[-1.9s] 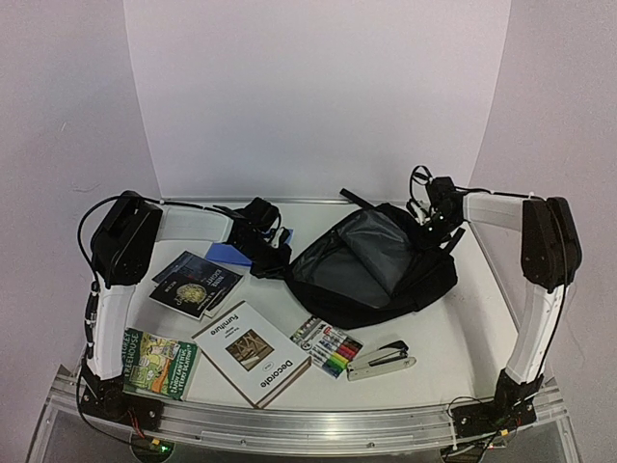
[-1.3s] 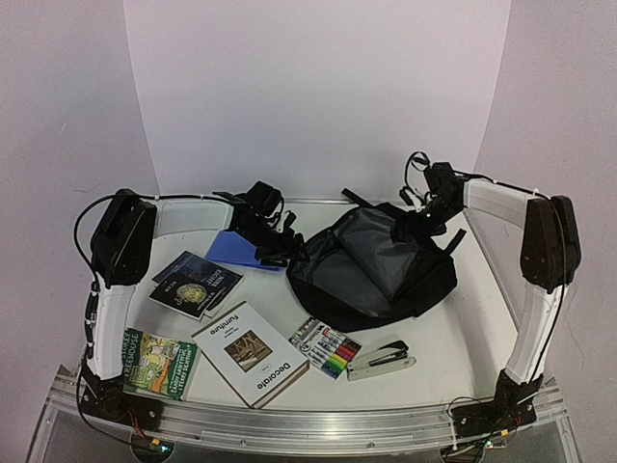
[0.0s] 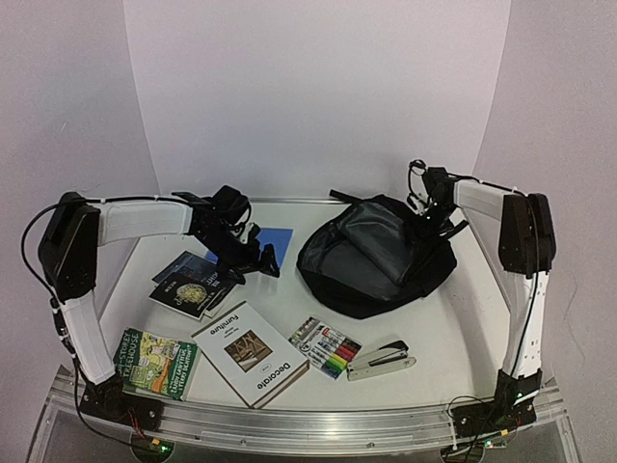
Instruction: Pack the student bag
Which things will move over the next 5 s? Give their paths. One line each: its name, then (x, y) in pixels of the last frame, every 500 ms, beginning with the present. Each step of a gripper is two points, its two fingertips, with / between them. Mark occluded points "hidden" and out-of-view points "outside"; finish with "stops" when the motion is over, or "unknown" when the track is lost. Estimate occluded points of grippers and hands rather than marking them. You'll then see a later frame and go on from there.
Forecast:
white Decorate Furniture book: (251, 353) (251, 353) (251, 353) (259, 352) (275, 344) (281, 331) (305, 294) (320, 291) (307, 302) (319, 288) (332, 276)
pack of colored markers: (325, 347) (325, 347) (325, 347) (328, 346) (337, 342) stops
left gripper: (244, 283)/(278, 276) (218, 319)/(254, 306) (193, 355)/(229, 337) (216, 350)/(239, 337) (237, 331)/(250, 324) (244, 315)/(253, 309) (267, 277)/(277, 272) (270, 266)/(290, 256) (272, 296)/(294, 279) (286, 278)/(295, 273) (299, 256)/(310, 243)
right gripper: (409, 236)/(417, 241) (375, 249)/(392, 251) (340, 262)/(367, 260) (308, 300)/(334, 295) (290, 317)/(314, 310) (288, 309)/(310, 302) (311, 262)/(332, 257) (323, 243)/(345, 241) (340, 264)/(362, 264) (350, 261)/(372, 263) (359, 238)/(380, 239)

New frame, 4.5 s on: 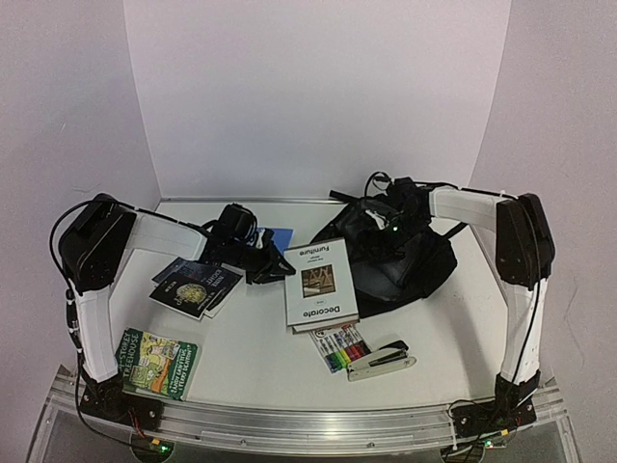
white Decorate Furniture book: (320, 287) (333, 276) (336, 276) (341, 279) (342, 280) (343, 281) (343, 281) (343, 281) (347, 280) (346, 278) (341, 275)
left gripper: (287, 277)/(295, 272) (300, 254)/(311, 241) (292, 276)/(307, 259) (300, 287)/(314, 270) (302, 280)/(317, 264) (308, 274)/(324, 258) (309, 275)/(323, 259) (310, 275)/(324, 260) (315, 274)/(330, 259) (315, 273)/(330, 258) (310, 271)/(324, 258)
right gripper: (351, 260)/(372, 262) (359, 237)/(380, 237) (358, 255)/(378, 253) (356, 266)/(377, 262) (360, 269)/(379, 264) (362, 270)/(380, 264) (362, 270)/(380, 264) (362, 270)/(381, 264) (362, 268)/(381, 263) (364, 267)/(381, 263) (368, 266)/(381, 265)

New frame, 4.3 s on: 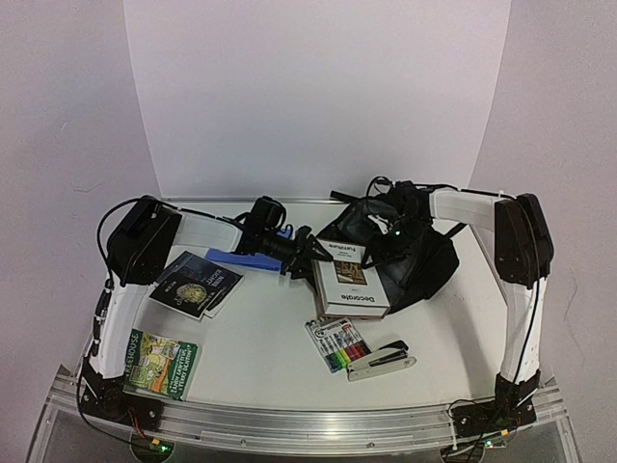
black backpack: (381, 258) (381, 258) (381, 258) (381, 258) (374, 257) (365, 256) (357, 255) (350, 255) stops
white Decorate Furniture book: (349, 280) (343, 277) (338, 274) (332, 270) (335, 262) (340, 252) (347, 242) (359, 243) (358, 250) (356, 253) (369, 251)
left gripper: (317, 274)/(333, 258) (313, 272)/(327, 258) (308, 270)/(321, 258) (303, 267)/(315, 258) (309, 259)/(319, 252) (316, 250)/(325, 244) (325, 241)/(334, 235) (336, 242)/(347, 235) (327, 253)/(343, 239) (318, 249)/(331, 239) (336, 249)/(345, 242)
right gripper: (362, 267)/(381, 262) (366, 266)/(381, 264) (370, 265)/(381, 265) (374, 264)/(381, 267) (372, 250)/(378, 253) (369, 233)/(375, 236) (366, 219)/(371, 223) (358, 219)/(363, 223) (353, 219)/(358, 223) (351, 221)/(356, 224) (348, 223)/(353, 226)

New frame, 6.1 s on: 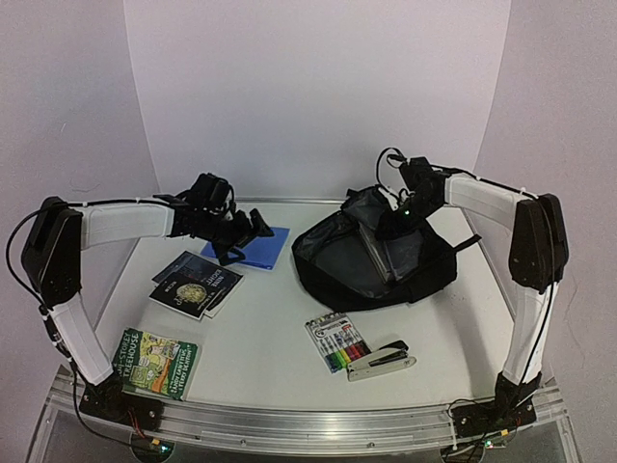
blue folder: (246, 245) (246, 245) (246, 245) (246, 245) (246, 245) (246, 245) (246, 245) (249, 243) (255, 240) (259, 237) (263, 236)
black book with gold emblem: (186, 294) (186, 294) (186, 294) (200, 299) (222, 307) (250, 320) (250, 320) (251, 321) (253, 322) (257, 326) (258, 327)
dark blue Nineteen Eighty-Four book: (198, 283) (198, 283) (198, 283) (198, 283) (198, 283) (198, 283) (198, 283) (205, 278) (215, 272) (224, 272) (226, 272)
left gripper: (244, 258)/(273, 233) (190, 283)/(226, 260) (158, 290)/(194, 268) (173, 291)/(202, 274) (197, 291)/(219, 284) (219, 306)/(244, 304) (176, 299)/(203, 273) (180, 289)/(198, 273) (187, 274)/(195, 269) (195, 285)/(208, 272) (198, 275)/(206, 267)
right gripper: (376, 235)/(382, 239) (371, 232)/(391, 232) (364, 216)/(386, 218) (363, 214)/(386, 215) (363, 212)/(386, 212) (343, 213)/(368, 213) (288, 234)/(314, 234) (261, 249)/(283, 252) (236, 268)/(255, 276) (238, 266)/(256, 274) (242, 274)/(261, 280)

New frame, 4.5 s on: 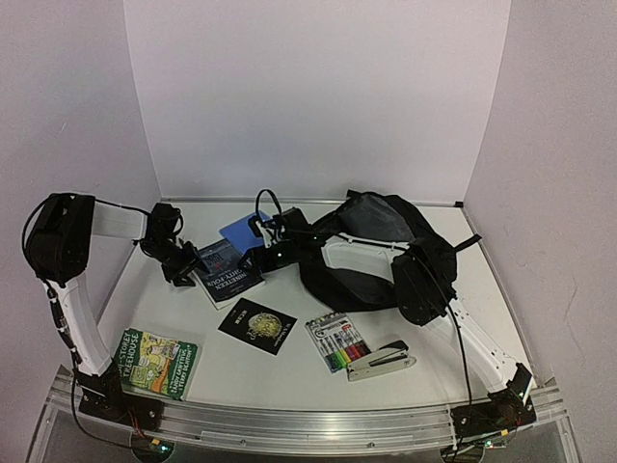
black backpack: (376, 256) (376, 256) (376, 256) (376, 256) (376, 256) (376, 256) (376, 256) (372, 257) (362, 258) stops
dark blue Nineteen Eighty-Four book: (224, 272) (226, 272) (227, 270) (228, 267) (232, 243) (283, 231) (312, 246) (324, 249) (345, 248) (345, 253) (343, 255)
left gripper: (195, 285)/(208, 272) (198, 275)/(206, 267) (200, 270)/(208, 262) (202, 264)/(210, 258) (204, 237)/(212, 229) (254, 225)/(263, 216) (283, 239)/(293, 231) (297, 245)/(306, 237) (320, 245)/(331, 237) (313, 245)/(335, 233) (274, 240)/(305, 223)
right gripper: (238, 266)/(256, 274) (242, 274)/(261, 280) (237, 273)/(257, 279) (232, 273)/(254, 278) (286, 197)/(308, 205) (353, 231)/(365, 239) (368, 246)/(375, 251) (367, 240)/(371, 244) (362, 236)/(367, 240) (362, 235)/(368, 239) (357, 245)/(369, 249)

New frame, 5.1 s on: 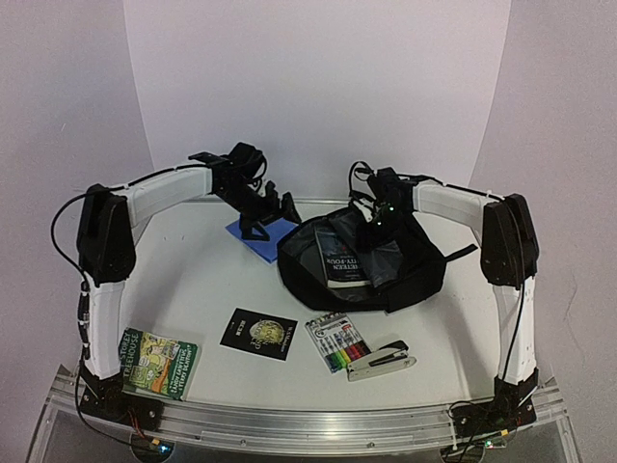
left gripper: (268, 239)/(300, 222) (205, 296)/(245, 287) (194, 320)/(231, 324) (187, 340)/(221, 355) (184, 342)/(212, 361) (186, 341)/(201, 352) (176, 320)/(182, 320) (160, 301)/(191, 293) (148, 311)/(185, 292) (143, 342)/(169, 309) (150, 353)/(170, 316)
right gripper: (357, 247)/(369, 251) (349, 248)/(367, 251) (349, 247)/(366, 250) (349, 246)/(366, 249) (349, 246)/(366, 249) (349, 246)/(366, 249) (349, 246)/(366, 249) (335, 235)/(354, 237) (272, 259)/(296, 260) (195, 313)/(221, 316) (186, 323)/(209, 329)

